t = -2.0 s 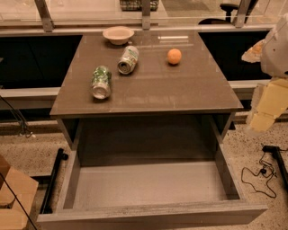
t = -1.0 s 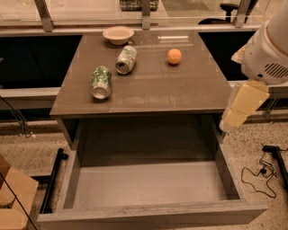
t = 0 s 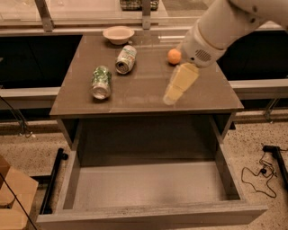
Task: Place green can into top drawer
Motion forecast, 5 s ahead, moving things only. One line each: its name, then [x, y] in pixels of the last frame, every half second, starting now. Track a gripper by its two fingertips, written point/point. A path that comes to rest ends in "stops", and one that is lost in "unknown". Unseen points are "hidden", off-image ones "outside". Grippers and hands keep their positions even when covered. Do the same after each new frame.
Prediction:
green can: [102, 82] [102, 82] [102, 82] [102, 82] [102, 82] [102, 82] [102, 82] [91, 76] [85, 78] [90, 78] [92, 78]
gripper with yellow fingers: [168, 102]/[176, 49] [166, 100]/[175, 48] [151, 99]/[162, 49] [132, 98]/[143, 52] [113, 100]/[122, 57] [99, 98]/[104, 56] [90, 96]/[90, 55] [93, 101]/[93, 62] [97, 102]/[97, 64] [100, 99]/[101, 61] [99, 96]/[102, 55]

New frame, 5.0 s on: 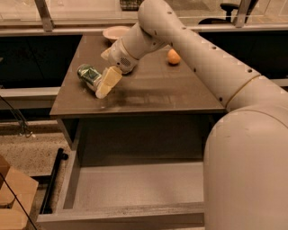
green can: [92, 78] [94, 78] [91, 79] [91, 79] [92, 78] [102, 80] [120, 91] [136, 123] [143, 157] [138, 163] [136, 166]
gripper with yellow fingers: [99, 96]/[102, 55] [93, 96]/[99, 57] [86, 96]/[96, 60] [83, 91]/[92, 67] [89, 87]/[95, 69] [102, 90]/[106, 71] [123, 103]/[126, 79] [140, 135]/[138, 109] [147, 169]/[145, 143] [140, 175]/[143, 152] [135, 177]/[141, 157]

